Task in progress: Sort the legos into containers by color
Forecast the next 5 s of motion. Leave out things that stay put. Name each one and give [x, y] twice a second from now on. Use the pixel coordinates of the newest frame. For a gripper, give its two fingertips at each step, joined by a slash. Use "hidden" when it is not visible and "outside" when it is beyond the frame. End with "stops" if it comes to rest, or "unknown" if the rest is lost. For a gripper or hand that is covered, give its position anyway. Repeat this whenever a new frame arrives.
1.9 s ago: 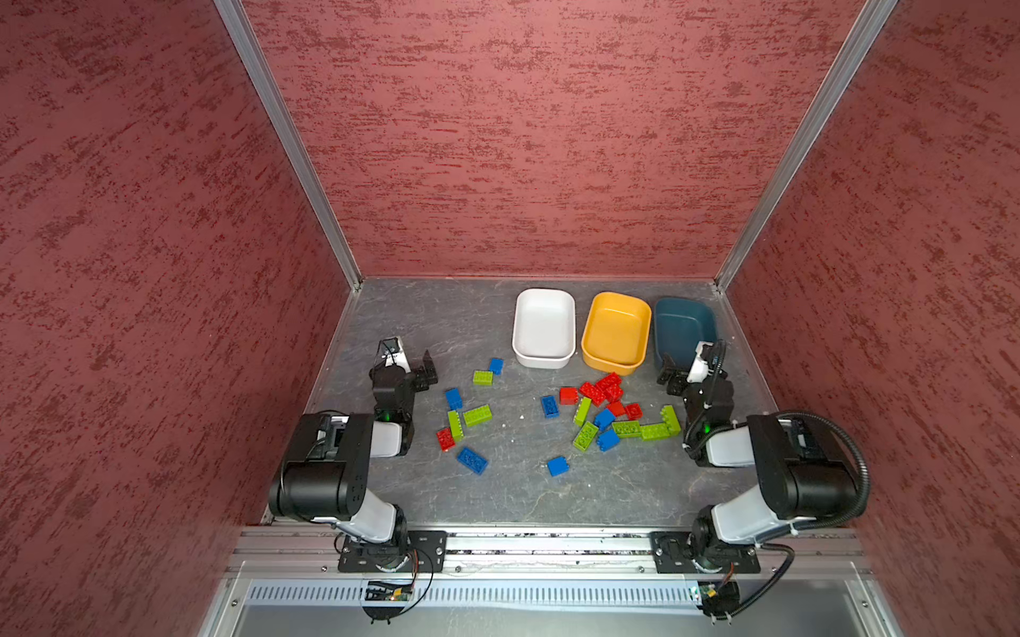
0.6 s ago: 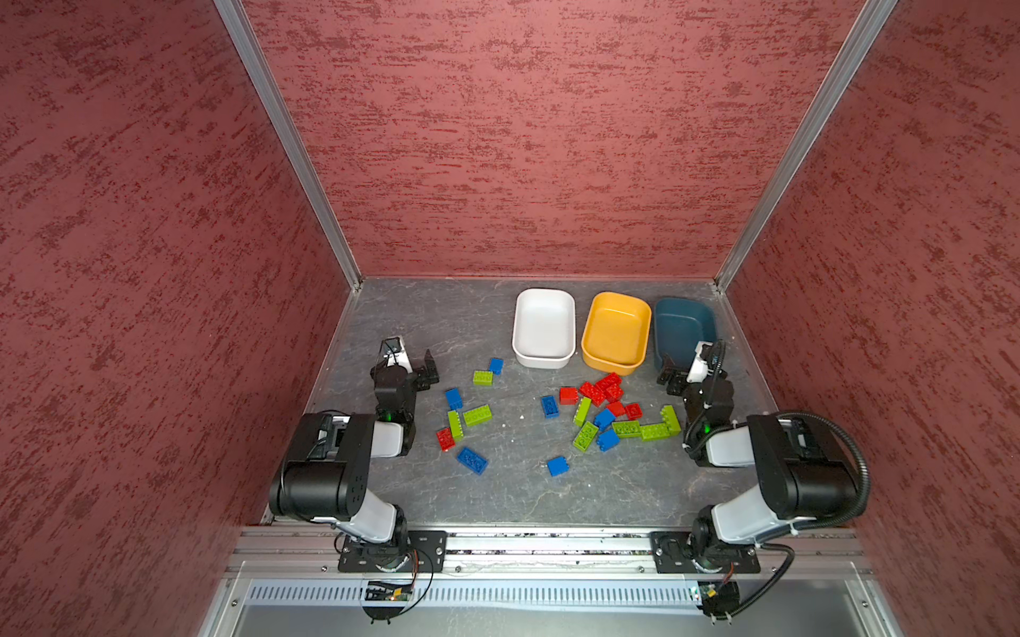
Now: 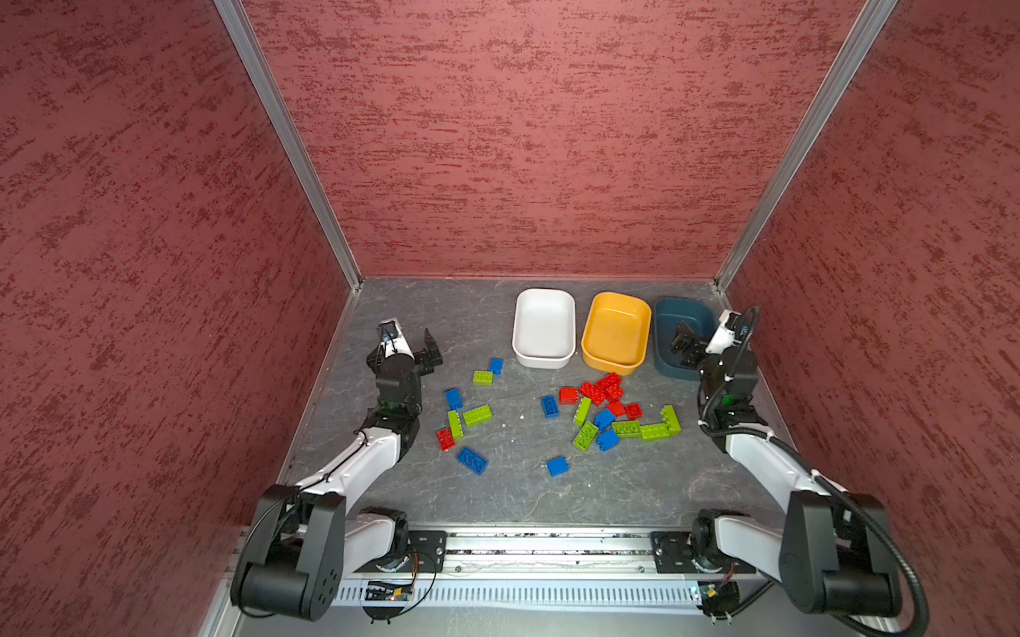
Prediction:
green lego brick: [669, 419] [669, 419] [671, 422] [686, 394] [681, 364] [674, 346] [671, 346] [671, 346] [671, 346] [671, 346] hidden
robot's left gripper: [385, 342]/[426, 331] [392, 350]/[427, 328] [410, 354]/[445, 335] [429, 350]/[466, 335] [446, 348]/[483, 338] [453, 357]/[491, 350] [480, 356]/[516, 354] [505, 363]/[541, 367] [523, 370]/[559, 377] [534, 373]/[570, 380] [532, 377]/[568, 383]
robot's right gripper: [679, 322]/[718, 333] [663, 388]/[690, 403] [664, 413]/[674, 417] [681, 380]/[690, 385] [687, 323]/[695, 327] [675, 321]/[696, 330] [668, 352]/[695, 367] [617, 382]/[643, 394] [602, 390]/[626, 393] [611, 394]/[628, 396] [614, 374]/[626, 373]

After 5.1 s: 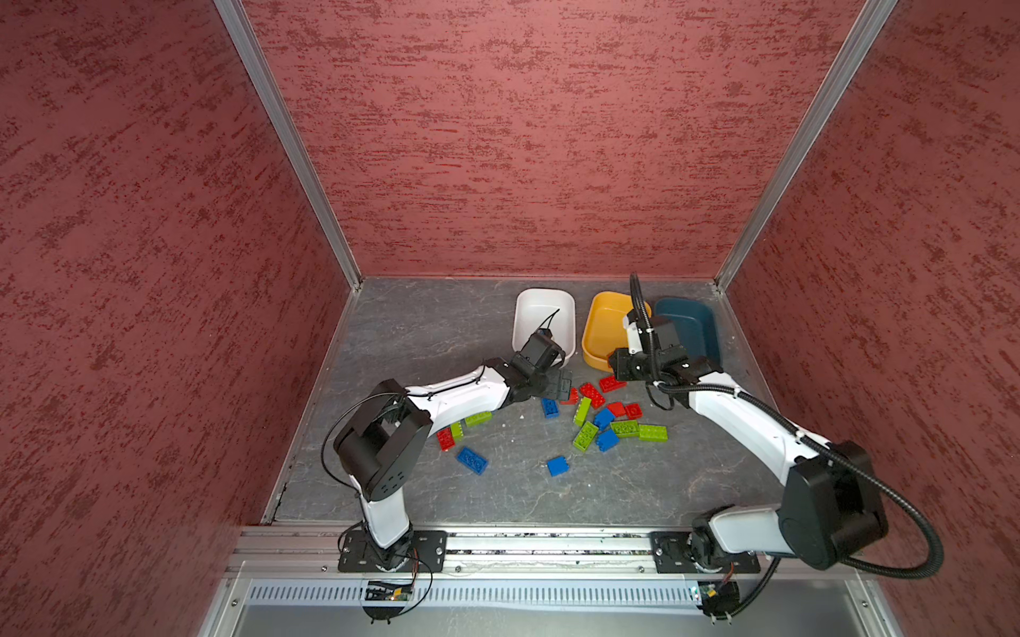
blue lego brick: [550, 406] [550, 406] [550, 406] [549, 406] [547, 408] hidden hidden [555, 312] hidden [555, 311] [555, 311]
robot's left gripper: [532, 378]/[568, 384] [530, 384]/[567, 389] [531, 390]/[560, 395] [539, 399]/[561, 405] [544, 404]/[556, 407] [540, 363]/[552, 366] [544, 308]/[555, 310] [540, 291]/[568, 297] [537, 298]/[572, 306] [522, 325]/[558, 330] [517, 324]/[554, 329]
robot's right gripper: [611, 360]/[623, 359] [622, 318]/[634, 320] [609, 303]/[631, 306] [623, 300]/[660, 306] [634, 307]/[669, 318] [637, 298]/[672, 311] [643, 306]/[677, 322] [650, 310]/[685, 325] [636, 355]/[672, 368] [648, 408]/[682, 434] [651, 424]/[675, 452]

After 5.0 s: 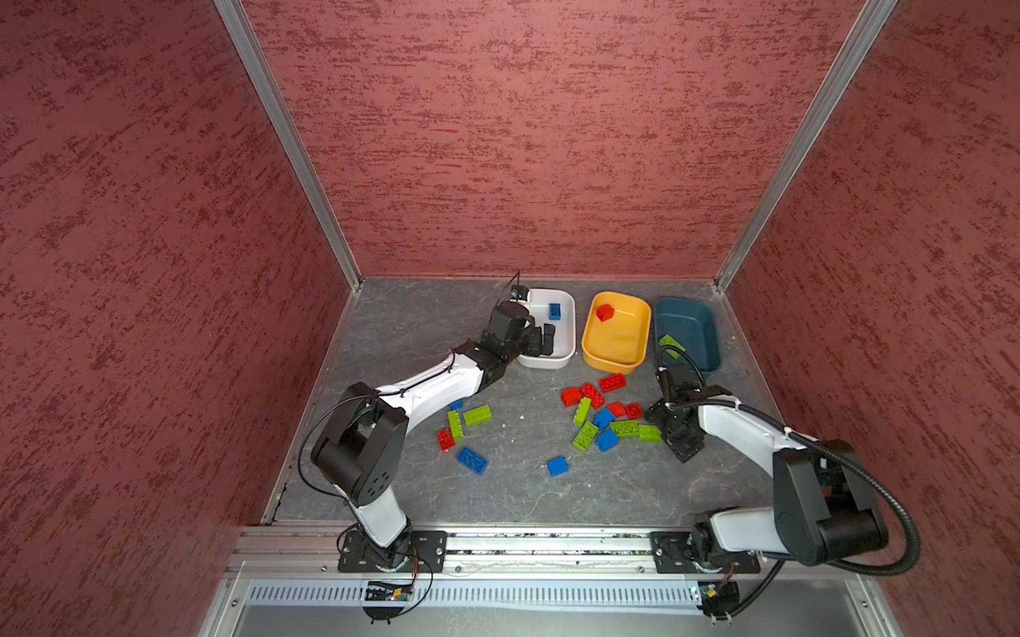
green lego brick: [652, 432] [654, 435] [660, 441] hidden hidden [692, 339] stops
robot's left gripper: [517, 324]/[554, 329] [517, 324]/[553, 329] [517, 325]/[553, 330] [546, 339]/[580, 351] [559, 344]/[591, 359] [559, 344]/[591, 357] [556, 343]/[588, 356] stops
robot's right gripper: [651, 424]/[675, 452] [646, 431]/[664, 448] [655, 432]/[665, 442] [662, 363]/[673, 370] [686, 326]/[698, 329] [687, 332]/[703, 331] [681, 322]/[722, 321] [669, 335]/[709, 345] [626, 373]/[656, 388] [623, 400]/[648, 408] [628, 410]/[643, 413]

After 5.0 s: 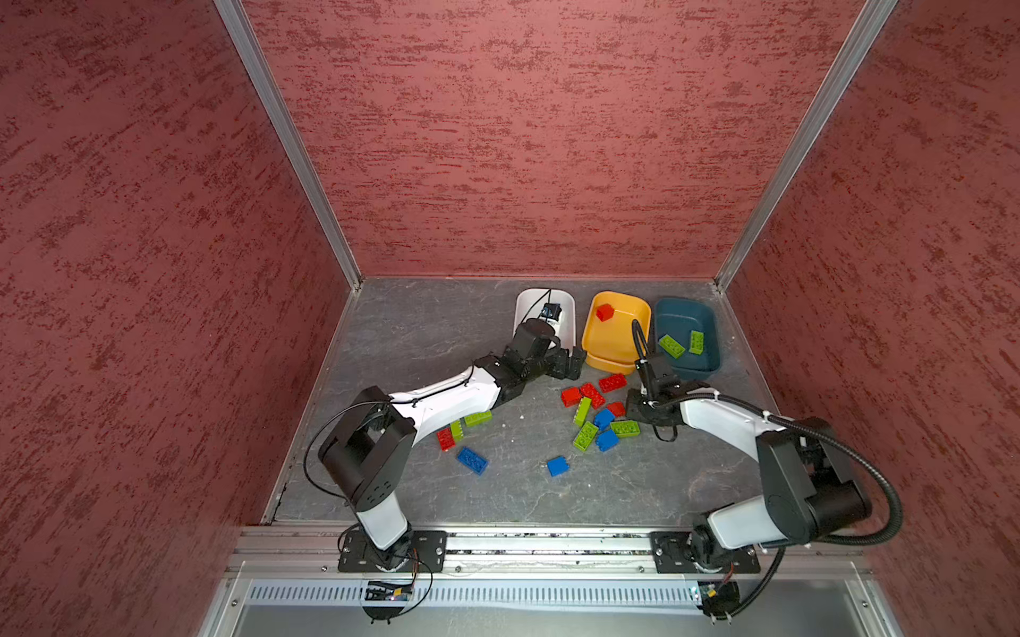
square red lego brick: [571, 397] [571, 397] [571, 397] [571, 397] [571, 397] hidden hidden hidden hidden [617, 347] [617, 347]
robot's left gripper: [550, 344]/[585, 354] [549, 348]/[585, 359] [549, 351]/[585, 362] [549, 364]/[583, 377] [549, 375]/[574, 393] [563, 386]/[578, 403] [566, 393]/[577, 405] [573, 376]/[582, 383] [606, 321]/[617, 323] [603, 318]/[632, 318] [573, 340]/[608, 347]
robot's right gripper: [627, 410]/[643, 413] [631, 396]/[643, 398] [627, 347]/[639, 349] [615, 327]/[627, 330] [610, 315]/[642, 324] [634, 325]/[668, 339] [638, 324]/[672, 339] [647, 328]/[682, 346] [650, 326]/[683, 345] [648, 330]/[681, 349] [639, 329]/[671, 347]

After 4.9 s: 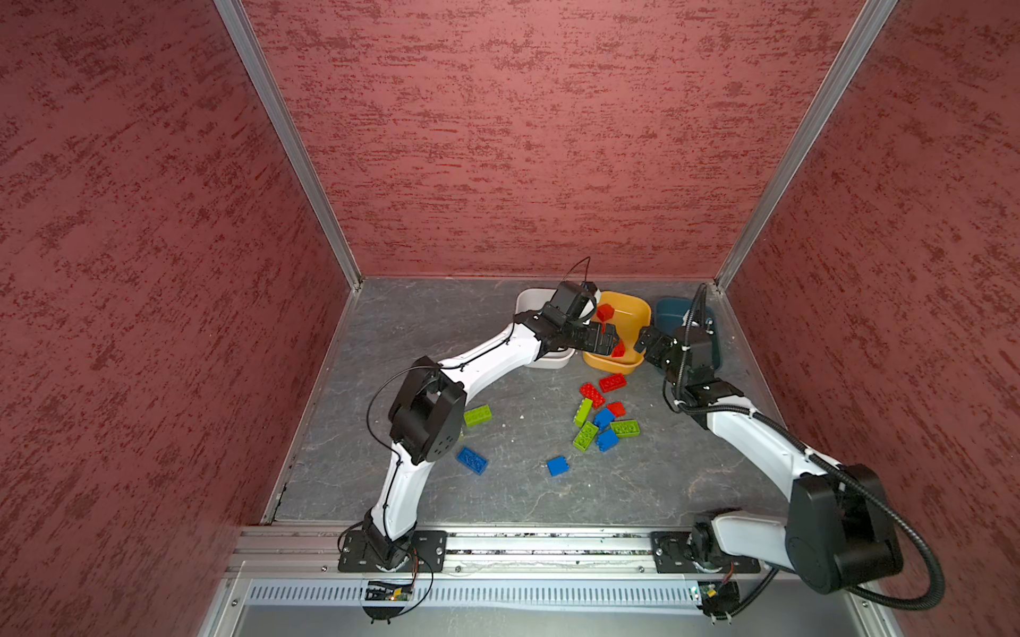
green lego brick: [626, 428] [626, 428] hidden hidden hidden hidden hidden [669, 328] stops
robot's left gripper: [583, 334]/[617, 341] [522, 350]/[559, 352] [522, 345]/[559, 344] [522, 345]/[560, 344] [523, 347]/[560, 346] [524, 347]/[561, 346] [550, 352]/[587, 361] [574, 378]/[606, 402] [592, 402]/[612, 436] [599, 407]/[610, 446] [610, 425]/[609, 462]
robot's right gripper: [643, 329]/[675, 348] [625, 365]/[656, 381] [614, 422]/[649, 436] [611, 429]/[645, 436] [609, 428]/[640, 431] [624, 414]/[650, 416] [677, 338]/[701, 350] [676, 312]/[704, 322] [674, 312]/[708, 327] [671, 338]/[703, 357] [672, 338]/[703, 359]

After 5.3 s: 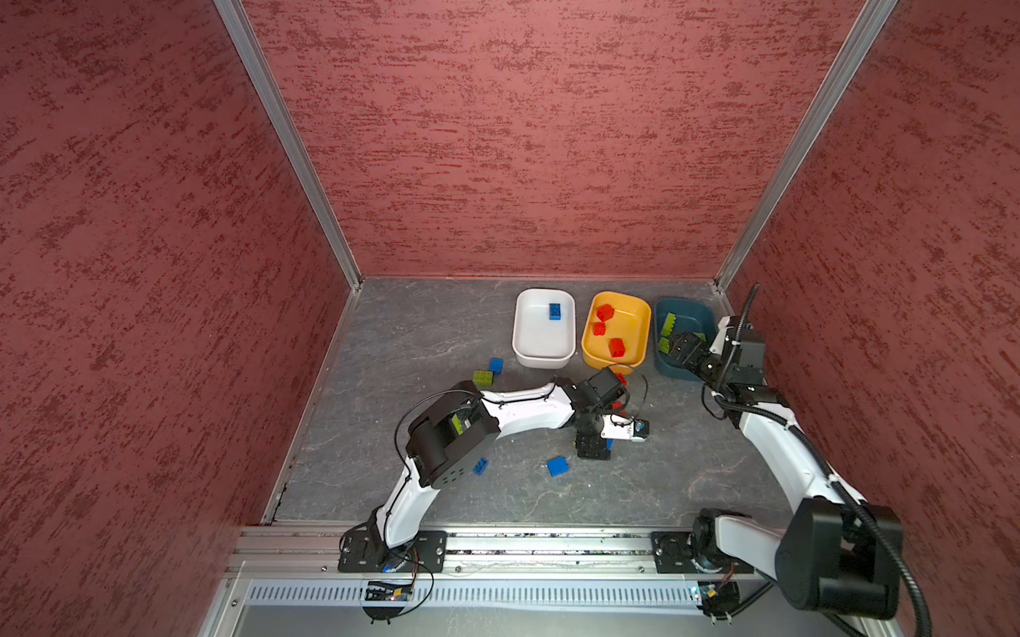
square blue lego brick: [604, 441] hidden [583, 344] [571, 341] [558, 338] stops
long red lego brick: [612, 382] [612, 382] [612, 382] [612, 382] [612, 382] [612, 382] hidden hidden hidden hidden [618, 331]
robot's left gripper: [608, 427]/[605, 459] [611, 432]/[611, 451] [581, 339]/[593, 351] [554, 303]/[569, 307] [540, 306]/[570, 310] [527, 307]/[562, 312] [530, 313]/[565, 319] [525, 313]/[560, 322] [525, 317]/[560, 326] [516, 317]/[553, 324] [511, 318]/[549, 321]
robot's right gripper: [672, 337]/[701, 358] [667, 339]/[696, 360] [643, 344]/[671, 359] [634, 360]/[665, 375] [622, 368]/[654, 382] [619, 401]/[647, 408] [599, 386]/[626, 397] [602, 376]/[626, 388] [619, 397]/[632, 401] [616, 384]/[628, 386] [614, 335]/[626, 337]

